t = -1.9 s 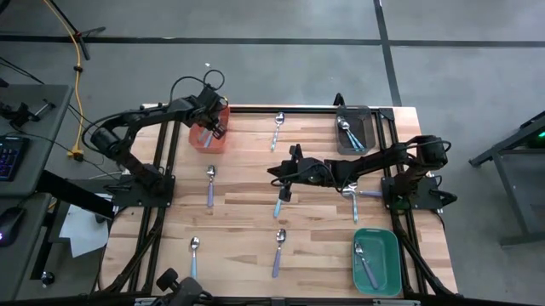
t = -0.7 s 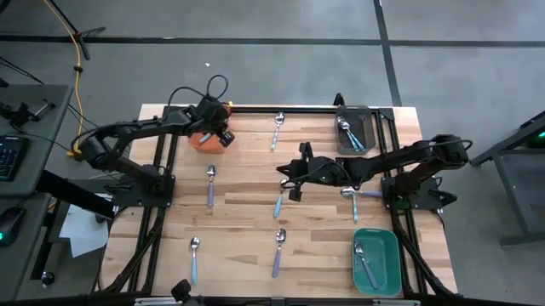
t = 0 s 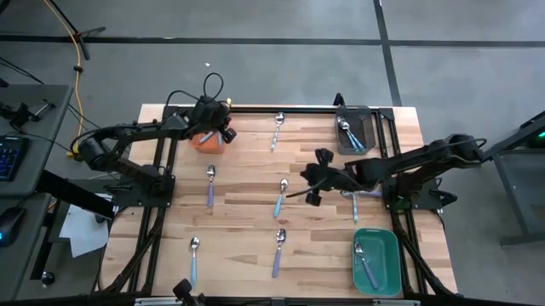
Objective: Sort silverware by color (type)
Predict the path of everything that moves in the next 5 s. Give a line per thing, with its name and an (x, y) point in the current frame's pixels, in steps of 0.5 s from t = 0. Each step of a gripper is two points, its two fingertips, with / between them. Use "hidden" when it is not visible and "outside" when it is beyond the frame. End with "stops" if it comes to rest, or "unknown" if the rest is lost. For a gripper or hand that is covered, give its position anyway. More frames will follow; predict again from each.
robot's left gripper: (230, 120)/(230, 120) (238, 136)/(238, 136) (243, 159)/(243, 159) (244, 172)/(244, 172) stops
robot's right gripper: (301, 174)/(301, 174) (312, 179)/(312, 179) (312, 188)/(312, 188) (339, 188)/(339, 188) (351, 196)/(356, 191) (359, 195)/(364, 189) (359, 196)/(363, 190) (358, 195)/(362, 189) (358, 195)/(362, 189) (358, 193)/(359, 192) (348, 185)/(349, 185)

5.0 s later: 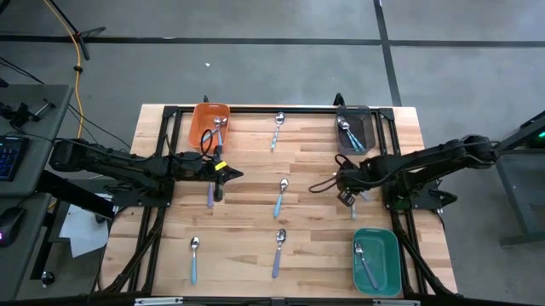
purple-handled spoon: (354, 188) (341, 213) (320, 243) (315, 250) (314, 250) (312, 250) (311, 250) stops
robot's right gripper: (348, 185)/(349, 185) (345, 216)/(345, 215) (358, 244)/(358, 244) (324, 244)/(326, 239) (319, 248)/(319, 238) (315, 248)/(315, 243) (314, 250)/(313, 241) (315, 247)/(314, 241) (315, 242)/(315, 242) (316, 245)/(316, 245) (311, 244)/(311, 237)

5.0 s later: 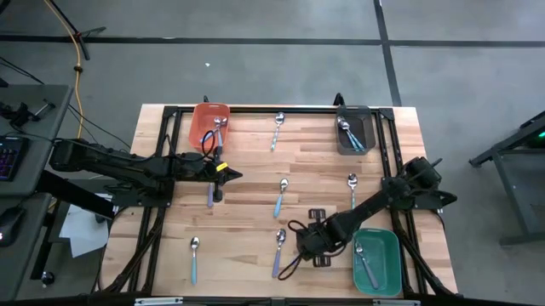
robot's right gripper: (311, 244)/(311, 237) (311, 245)/(310, 238) (316, 239)/(316, 238) (314, 240)/(314, 240) (319, 243)/(319, 241) (312, 243)/(313, 238) (313, 246)/(313, 246) (323, 248)/(323, 248) (311, 246)/(311, 239) (316, 242)/(316, 238) (318, 239)/(318, 238)

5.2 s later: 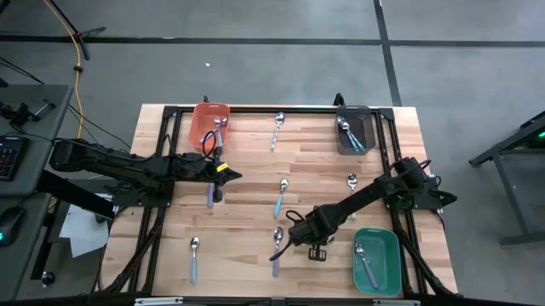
purple-handled spoon: (313, 240) hidden (311, 251) (311, 251) (309, 249) (308, 246) hidden (336, 252) (337, 252) hidden hidden
robot's right gripper: (318, 239)/(318, 239) (325, 246)/(325, 246) (332, 252)/(332, 251) (318, 254)/(320, 247) (315, 251)/(316, 250) (315, 249)/(315, 249) (321, 251)/(321, 251) (361, 256)/(361, 256) (332, 254)/(335, 250) (336, 255)/(340, 249) (337, 255)/(339, 250)

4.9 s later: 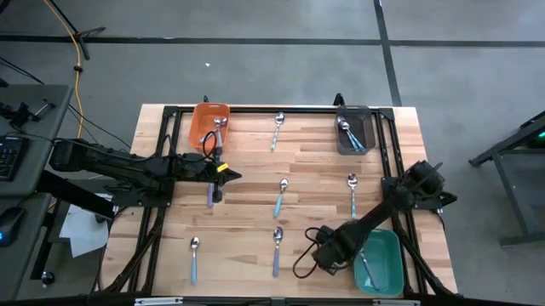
purple-handled spoon: hidden hidden hidden hidden (370, 267) (367, 260) stops
robot's left gripper: (241, 176)/(241, 176) (241, 176)/(241, 176) (241, 176)/(241, 176) (241, 176)/(241, 176) (241, 176)/(241, 176) (241, 176)/(241, 176) (241, 178)/(241, 178) (241, 181)/(241, 181) (242, 179)/(242, 179) (240, 159)/(240, 159) (239, 148)/(239, 148)
robot's right gripper: (337, 255)/(340, 251) (337, 254)/(337, 253) (329, 255)/(329, 255) (354, 261)/(354, 261) (380, 271)/(380, 271) (374, 261)/(374, 261) (369, 244)/(369, 244) (314, 221)/(314, 221) (278, 190)/(278, 190) (277, 152)/(277, 152) (286, 136)/(287, 134)

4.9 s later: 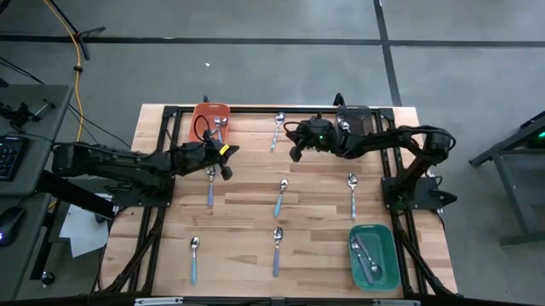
light-blue-handled spoon: (277, 131) (277, 131) (277, 131) (277, 131) (277, 131) (278, 131) (279, 131) (285, 128) (291, 125) (301, 120) (320, 109)
robot's left gripper: (239, 147)/(239, 147) (243, 151)/(243, 151) (246, 157)/(246, 157) (245, 161)/(245, 161) (245, 161)/(245, 161) (245, 161)/(245, 161) (244, 161)/(244, 161) (244, 162)/(244, 162) stops
robot's right gripper: (286, 135)/(286, 134) (285, 143)/(288, 140) (277, 127)/(284, 124) (274, 123)/(282, 121) (276, 128)/(284, 126) (279, 128)/(286, 126) (277, 131)/(283, 129) (285, 133)/(291, 131) (290, 131)/(290, 131) (301, 118)/(301, 118) (316, 103)/(316, 103)

